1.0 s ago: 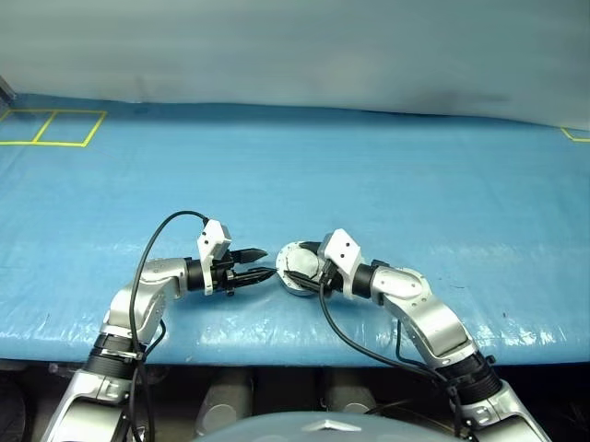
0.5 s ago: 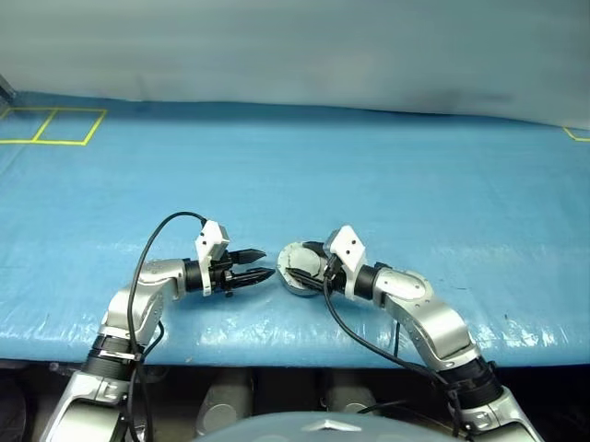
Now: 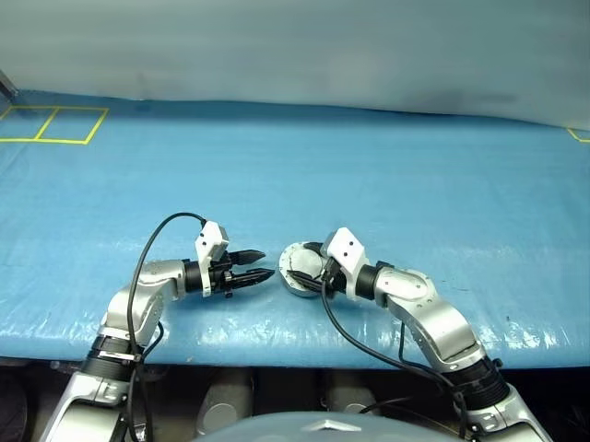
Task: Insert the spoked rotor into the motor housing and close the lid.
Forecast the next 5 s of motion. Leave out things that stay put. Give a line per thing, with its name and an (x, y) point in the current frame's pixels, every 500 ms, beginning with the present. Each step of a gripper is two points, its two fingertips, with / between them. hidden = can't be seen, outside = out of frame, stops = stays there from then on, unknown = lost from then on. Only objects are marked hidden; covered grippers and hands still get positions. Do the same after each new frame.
left gripper: (266, 255)/(276, 272) (266, 257)/(275, 274) (265, 258)/(275, 275) (266, 258)/(275, 275) (277, 251)/(281, 259) (285, 251)/(286, 254) (289, 257)/(289, 260) (293, 260)/(293, 262) (291, 260)/(291, 262) (290, 260)/(290, 262) (278, 241)/(280, 241)
right gripper: (287, 271)/(302, 245) (288, 269)/(304, 244) (287, 268)/(304, 243) (286, 269)/(303, 243) (286, 270)/(302, 244) (286, 269)/(303, 244) (287, 268)/(305, 244) (289, 266)/(314, 240) (331, 254)/(353, 255) (326, 261)/(332, 265) (321, 251)/(326, 257)

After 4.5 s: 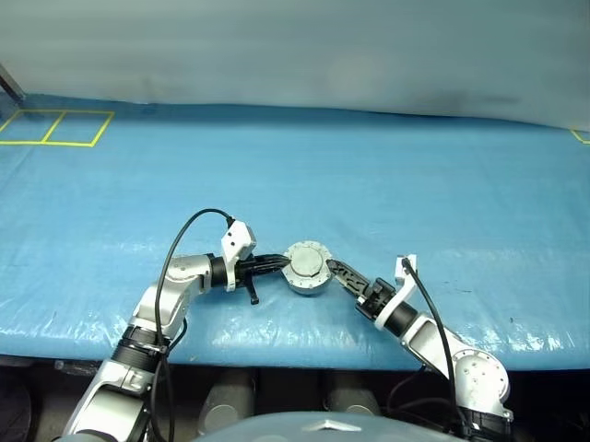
round silver motor lid: (307, 264) (301, 256) (295, 248) (300, 216) (284, 206) (267, 215) (255, 222) (202, 209) (157, 201) (153, 200) (143, 205)
round silver motor housing: (307, 271) (301, 262) (295, 254) (300, 222) (285, 211) (268, 219) (256, 226) (203, 214) (159, 207) (156, 207) (146, 213)
left gripper: (290, 260)/(290, 262) (278, 241)/(280, 241) (265, 223)/(269, 220) (271, 222)/(271, 216) (277, 214)/(278, 204) (273, 210)/(276, 198) (259, 216)/(261, 205) (203, 204)/(202, 194) (119, 217)/(110, 203) (134, 229)/(129, 220) (286, 249)/(300, 284)
right gripper: (326, 261)/(332, 265) (321, 251)/(326, 257) (315, 242)/(320, 249) (322, 211)/(323, 221) (307, 200)/(310, 212) (301, 204)/(310, 217) (318, 199)/(335, 208) (315, 211)/(336, 214) (310, 223)/(333, 222) (312, 238)/(337, 230) (328, 274)/(354, 250)

